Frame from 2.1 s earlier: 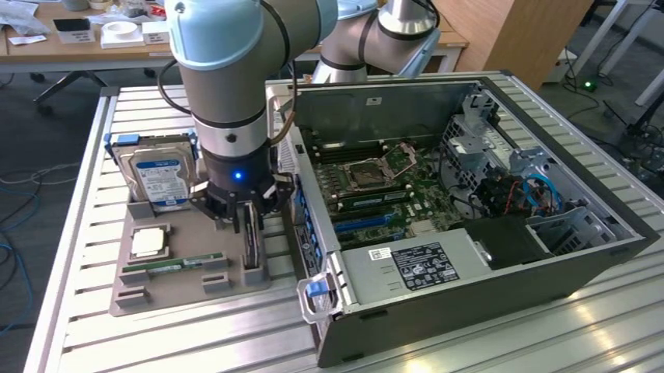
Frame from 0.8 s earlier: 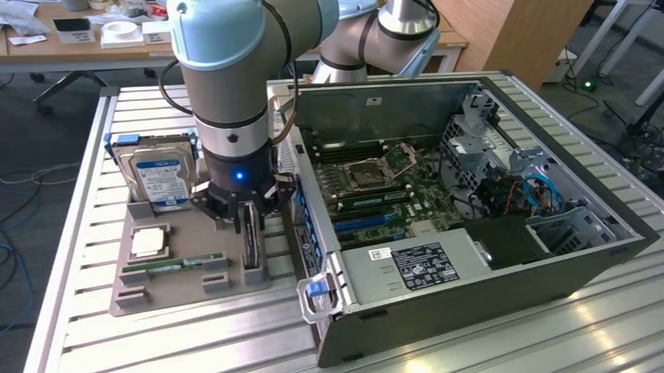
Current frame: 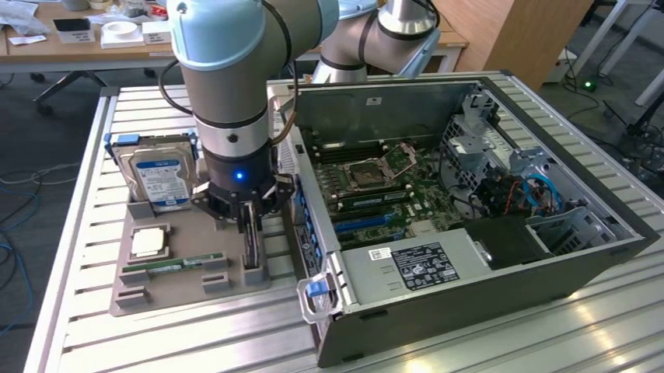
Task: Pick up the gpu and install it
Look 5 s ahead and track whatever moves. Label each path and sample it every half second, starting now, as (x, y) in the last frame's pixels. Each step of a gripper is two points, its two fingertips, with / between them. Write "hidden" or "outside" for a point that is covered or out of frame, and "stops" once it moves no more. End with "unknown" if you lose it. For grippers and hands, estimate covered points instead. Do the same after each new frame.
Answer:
graphics card: (250, 230) (250, 230) (251, 230) (251, 230) (251, 230) (251, 229) (252, 228) (252, 227) (252, 225) (251, 218) (250, 209)
gripper: (259, 227)/(244, 229) (259, 227)/(244, 229) (257, 228)/(246, 229) (257, 228)/(246, 229) (257, 228)/(246, 229) (257, 227)/(246, 229) (257, 227)/(245, 229) (257, 227)/(245, 229) (256, 223)/(245, 225) (256, 217)/(244, 219) (255, 207)/(243, 209)

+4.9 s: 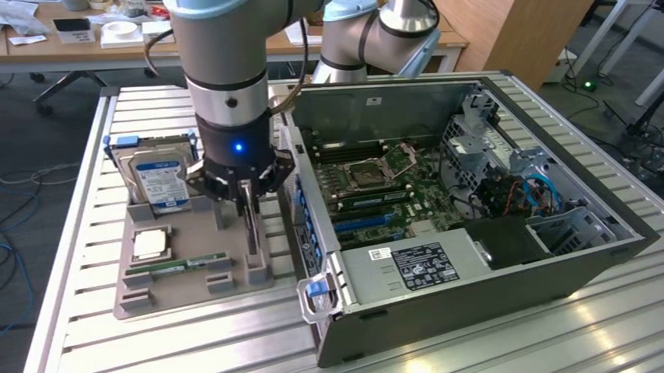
graphics card: (250, 211) (249, 201) (247, 190) (246, 178) (245, 166) (243, 153) (242, 140) (240, 126) (240, 121) stops
gripper: (255, 209)/(243, 211) (254, 199)/(241, 201) (253, 188)/(240, 190) (252, 177)/(238, 179) (251, 164)/(237, 166) (249, 151)/(235, 153) (248, 138)/(233, 139) (247, 127)/(232, 128) stops

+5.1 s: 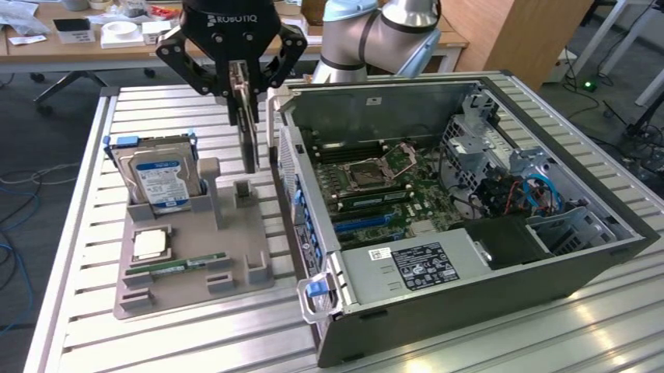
graphics card: (245, 119) (257, 118) (273, 116) (292, 115) (314, 113) (334, 111) (349, 110) (367, 109) (388, 107) (402, 105) (416, 104)
gripper: (251, 122)/(236, 124) (263, 121)/(248, 123) (278, 119)/(263, 121) (297, 118)/(282, 119) (315, 116)/(301, 117) (333, 114)/(319, 115) (351, 112)/(338, 113) (368, 110)/(355, 112) (385, 109)/(372, 110) (401, 107)/(389, 108) (417, 105)/(405, 107)

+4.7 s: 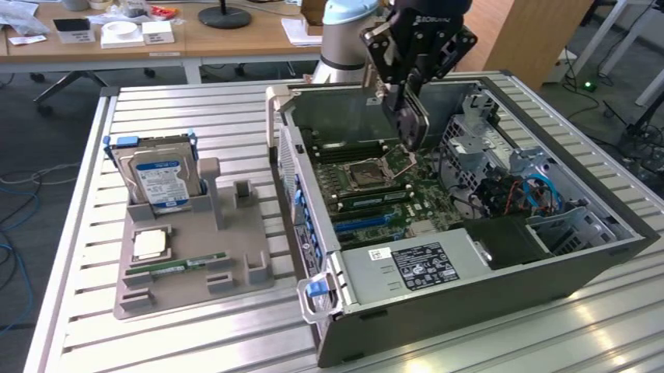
graphics card: (408, 105) (422, 103) (436, 102) (449, 101) (463, 99) (475, 98) (485, 96) stops
gripper: (407, 106)/(395, 108) (423, 105)/(411, 106) (438, 103)/(426, 104) (453, 102)/(441, 103) (467, 100)/(456, 101) (480, 99)/(470, 100) (491, 98)/(481, 99) stops

